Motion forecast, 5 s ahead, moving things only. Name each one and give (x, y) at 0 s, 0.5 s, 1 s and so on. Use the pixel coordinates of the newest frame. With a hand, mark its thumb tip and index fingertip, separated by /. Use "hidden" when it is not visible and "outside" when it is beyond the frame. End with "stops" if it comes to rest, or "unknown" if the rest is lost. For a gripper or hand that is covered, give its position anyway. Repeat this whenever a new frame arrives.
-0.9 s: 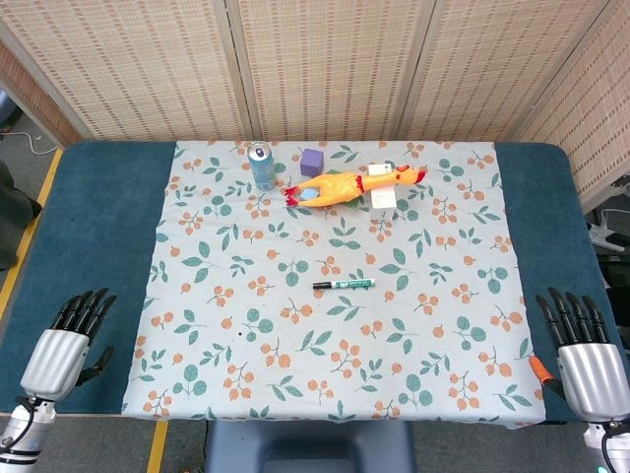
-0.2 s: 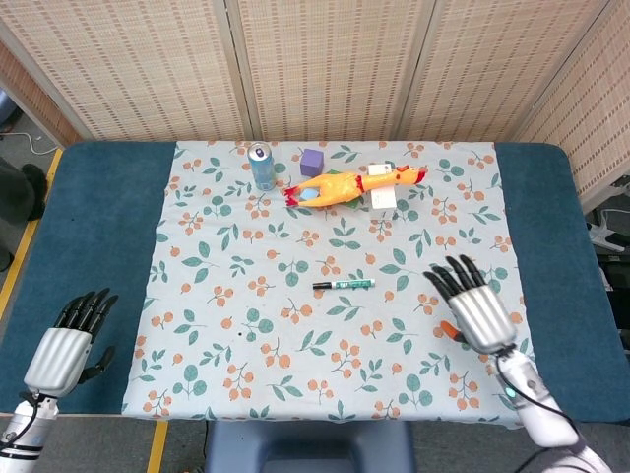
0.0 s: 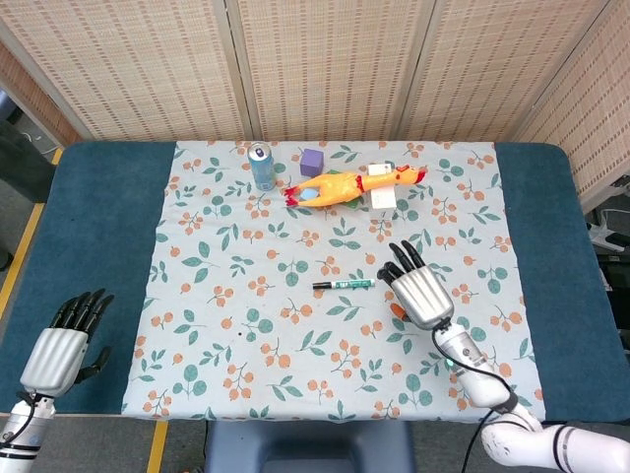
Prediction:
green and white marker: (348, 284) (348, 284) (348, 284) (349, 285) (348, 288) (340, 290) (329, 289) (311, 290) (288, 292) (278, 294) (278, 296)
black marker cap: (322, 286) (322, 286) (322, 286) (322, 287) (322, 292) (315, 291) (303, 286) (286, 285) (263, 287) (252, 290) (251, 292)
left hand: (108, 347)/(113, 295) (104, 346)/(108, 294) (104, 345)/(107, 293) (103, 344)/(106, 292) (101, 344)/(105, 292) (109, 342)/(114, 291) (149, 330)/(159, 290) (196, 314)/(207, 284) (238, 302)/(245, 276) (252, 304)/(257, 280) (256, 302)/(260, 286)
right hand: (392, 305)/(379, 275) (352, 292)/(342, 260) (352, 290)/(343, 265) (352, 290)/(343, 267) (350, 293)/(342, 270) (344, 297)/(336, 275) (334, 297)/(330, 279) (316, 297)/(315, 283) (292, 299)/(291, 286) (279, 301)/(278, 288) (276, 303)/(275, 290)

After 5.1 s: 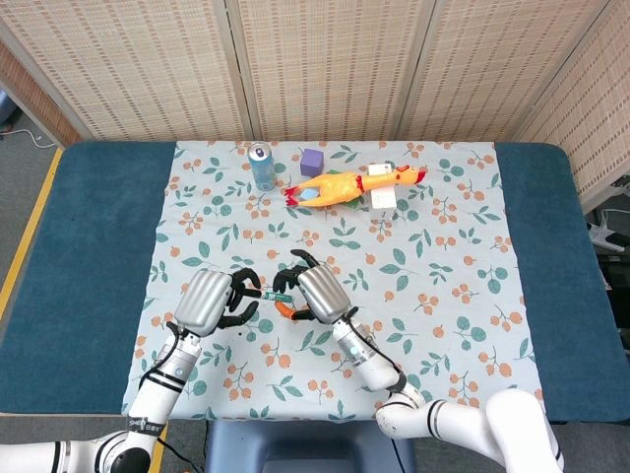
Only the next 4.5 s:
green and white marker: (278, 297) (275, 300) (276, 300) (276, 300) (276, 302) (276, 303) (300, 291) (329, 289) (337, 295) (340, 298)
black marker cap: (251, 293) (250, 295) (251, 295) (252, 297) (252, 298) (251, 297) (234, 299) (239, 302) (256, 296) (264, 294)
left hand: (257, 302)/(260, 287) (260, 302)/(263, 290) (261, 301)/(262, 294) (262, 302)/(263, 295) (264, 304)/(265, 297) (261, 302)/(262, 296) (246, 301)/(247, 295) (246, 308)/(249, 301) (249, 314)/(259, 283) (245, 317)/(258, 273)
right hand: (276, 303)/(275, 291) (273, 305)/(272, 293) (273, 305)/(272, 293) (274, 306)/(273, 293) (273, 308)/(272, 295) (275, 309)/(274, 297) (298, 297)/(294, 284) (333, 294)/(324, 278) (344, 302)/(326, 269) (358, 304)/(336, 260)

